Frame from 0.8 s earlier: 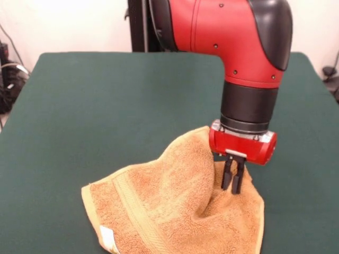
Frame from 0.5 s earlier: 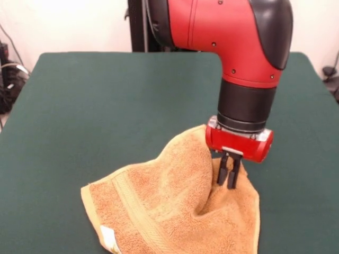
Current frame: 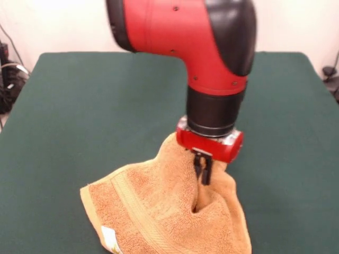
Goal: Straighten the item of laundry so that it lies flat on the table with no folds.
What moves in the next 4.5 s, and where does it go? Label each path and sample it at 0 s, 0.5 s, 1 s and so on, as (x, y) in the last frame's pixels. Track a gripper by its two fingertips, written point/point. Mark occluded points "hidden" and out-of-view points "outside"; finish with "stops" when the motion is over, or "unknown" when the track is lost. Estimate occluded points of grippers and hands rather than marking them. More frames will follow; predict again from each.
orange towel: (169, 206) (164, 207) (167, 206) (170, 204) (170, 204) (172, 198) (176, 189) (184, 170) (195, 148) (206, 129)
gripper: (203, 183)/(203, 183) (186, 185)/(186, 185) (194, 185)/(194, 185) (201, 185)/(201, 185) (203, 185)/(203, 185) (203, 180)/(203, 180) (213, 168)/(213, 168) (220, 139)/(220, 139) (223, 113)/(223, 113) (237, 89)/(237, 89)

